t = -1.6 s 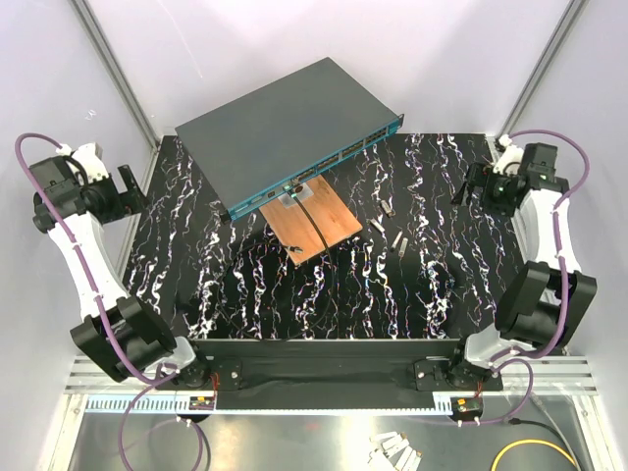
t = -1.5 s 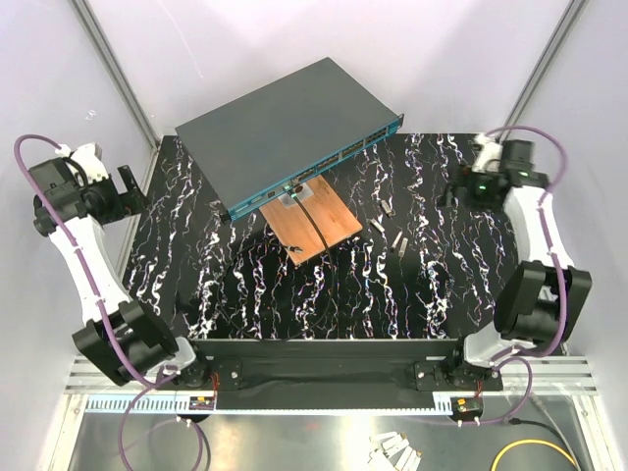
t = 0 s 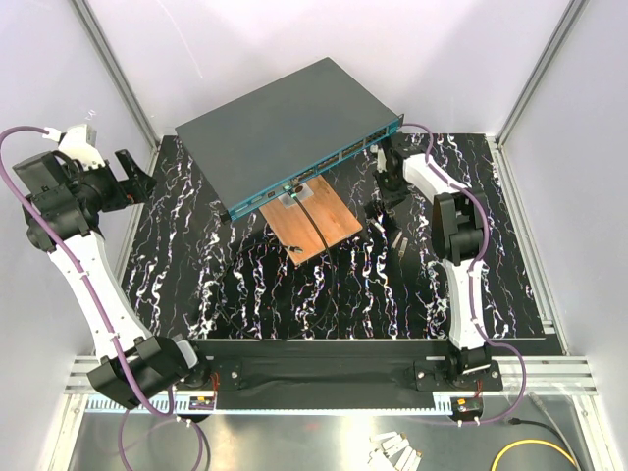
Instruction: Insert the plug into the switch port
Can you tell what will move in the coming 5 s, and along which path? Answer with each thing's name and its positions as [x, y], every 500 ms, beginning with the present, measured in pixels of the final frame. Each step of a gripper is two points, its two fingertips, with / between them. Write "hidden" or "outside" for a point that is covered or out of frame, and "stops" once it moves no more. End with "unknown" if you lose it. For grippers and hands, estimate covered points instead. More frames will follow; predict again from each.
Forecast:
small silver transceiver plug: [386, 208] [402, 184] [403, 166] [378, 160] [354, 166] [341, 168] [340, 167] [327, 175] [325, 212] [327, 224] [326, 222]
robot's left gripper: [119, 188]/[154, 180] [124, 176]/[157, 168] [172, 148]/[198, 158] [251, 183]/[266, 203] [328, 197]/[334, 217] [352, 178]/[354, 195] [353, 181]/[353, 184] [335, 184]/[337, 188] [323, 221]/[324, 227] [323, 229]/[323, 234] [323, 224]/[324, 237]
robot's right gripper: [386, 209]/[390, 208] [410, 213]/[410, 213] [395, 158]/[395, 158] [375, 154]/[375, 154] [352, 161]/[352, 161] [338, 166]/[338, 166] [339, 167]/[339, 167] [342, 184]/[345, 166] [348, 210]/[349, 182] [334, 233]/[331, 211] [330, 223]/[330, 223]

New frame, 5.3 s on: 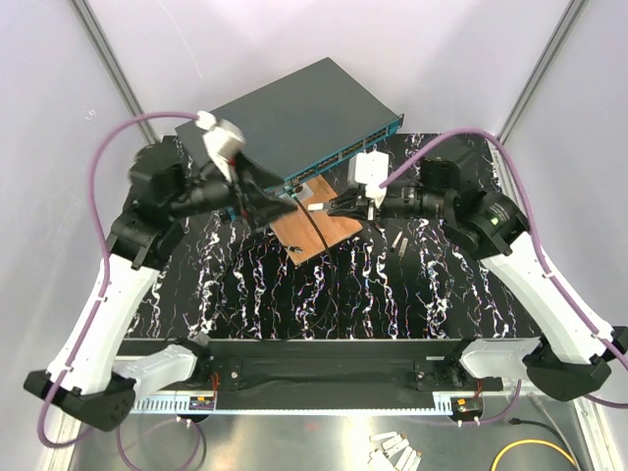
small silver transceiver plug: [320, 207] [308, 187] [296, 179] [297, 184] [300, 189] [300, 193] hidden hidden hidden hidden hidden
robot's left gripper: [286, 182]/[299, 204] [295, 174]/[293, 178] [294, 183]/[290, 183] [291, 181]/[291, 181] [294, 186]/[294, 186] [296, 192]/[296, 192] [298, 193]/[298, 193] [293, 194]/[295, 183] [228, 159]/[238, 147] [191, 188]/[207, 166] [206, 206]/[216, 181]
robot's right gripper: [329, 205]/[329, 205] [316, 187]/[316, 187] [306, 179]/[306, 179] [301, 183]/[301, 183] [302, 191]/[307, 168] [306, 201]/[308, 190] [307, 199]/[309, 190] [310, 199]/[311, 194] [337, 191]/[340, 188] [330, 197]/[334, 195] [321, 200]/[325, 198]

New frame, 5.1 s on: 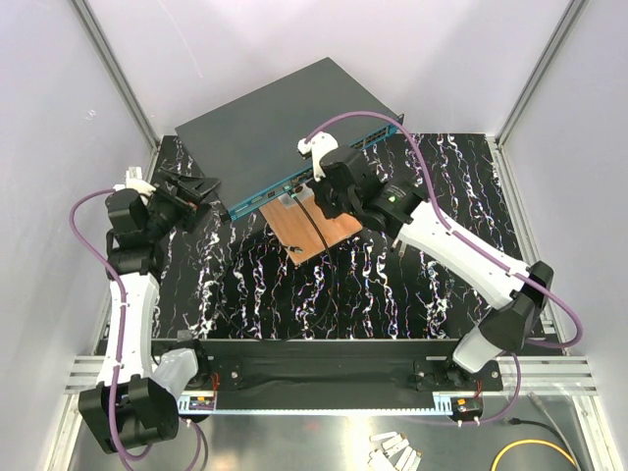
robot's right gripper: [319, 200]/[322, 198] [311, 196]/[315, 194] [310, 194]/[314, 192] [311, 194]/[314, 192] [311, 194]/[315, 192] [310, 193]/[313, 191] [306, 188]/[310, 186] [302, 186]/[306, 183] [308, 197]/[326, 182] [310, 193]/[315, 189] [307, 184]/[307, 184]

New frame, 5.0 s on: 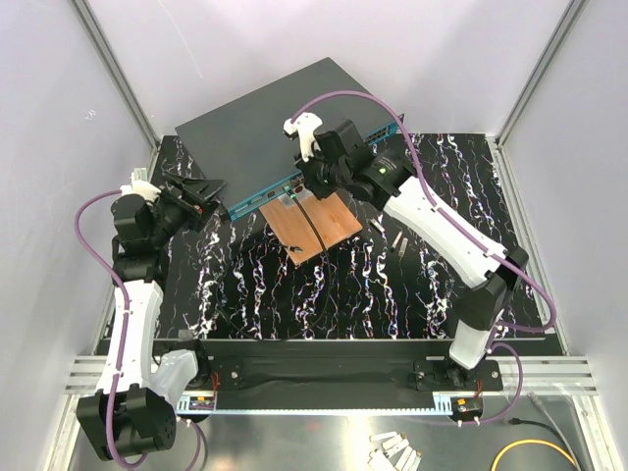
small silver transceiver plug: [402, 247] [402, 247] [402, 247] [402, 247] [402, 247] [402, 247] [402, 247] [402, 247] [402, 247] [401, 237] [389, 164]
robot's left gripper: [216, 201]/[222, 181] [217, 204]/[223, 183] [220, 201]/[224, 185] [222, 197]/[225, 185] [222, 197]/[226, 184] [212, 198]/[217, 175] [150, 182]/[156, 157] [133, 175]/[150, 154] [133, 175]/[150, 154] [135, 173]/[151, 152] [164, 134]/[187, 136]
robot's right gripper: [307, 184]/[308, 184] [305, 181]/[305, 181] [304, 182]/[304, 182] [303, 182]/[303, 182] [303, 182]/[303, 182] [328, 198]/[354, 185] [389, 229]/[417, 223] [401, 249]/[416, 248] [400, 244]/[411, 244] [403, 242]/[404, 242] [391, 154]/[391, 154]

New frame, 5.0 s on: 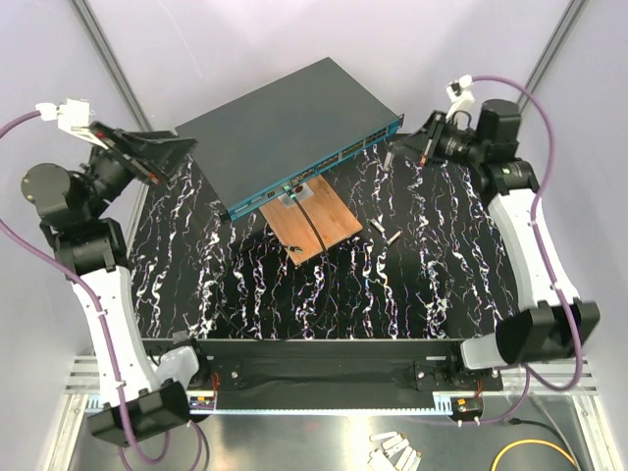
small silver transceiver plug: [389, 159] [355, 133] [335, 134] [329, 138] [322, 147] [319, 183] [323, 206] [330, 219] [337, 230] stops
robot's left gripper: [171, 131]/[193, 136] [275, 141]/[278, 156] [308, 147]/[310, 157] [321, 146]/[322, 151] [321, 154]/[322, 156] [314, 193]/[315, 196] [317, 216]/[317, 219] [328, 231]/[328, 234] [330, 231]/[330, 234] stops
robot's right gripper: [391, 150]/[391, 150] [357, 121]/[357, 121] [327, 128]/[327, 128] [324, 130]/[324, 129] [322, 165]/[328, 144] [353, 207]/[361, 166] [368, 231]/[379, 193] [353, 241]/[353, 203] [344, 234]/[343, 217] [345, 233]/[344, 218] [346, 240]/[345, 225]

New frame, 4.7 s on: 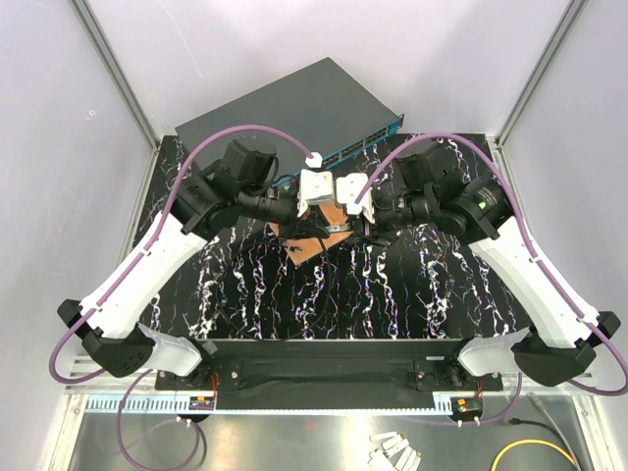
small silver transceiver plug: [338, 228] [338, 228] [337, 221] [334, 211] [330, 210] [330, 211] [330, 211] [327, 209] [323, 196] hidden hidden
robot's left gripper: [329, 230]/[330, 233] [332, 229]/[332, 232] [315, 216]/[321, 236] [323, 212]/[325, 218] [326, 207]/[325, 207] [326, 206]/[326, 206] [325, 208]/[325, 207] [322, 207]/[323, 205] [213, 152]/[221, 139] [197, 197]/[208, 175] [215, 193]/[220, 173]
robot's right gripper: [346, 239]/[346, 225] [344, 235]/[344, 226] [347, 227]/[347, 225] [339, 211]/[339, 209] [334, 216]/[334, 213] [325, 224]/[326, 215] [329, 221]/[331, 208] [330, 218]/[330, 214] [329, 208]/[332, 205] [328, 202]/[331, 200] [319, 199]/[322, 197]

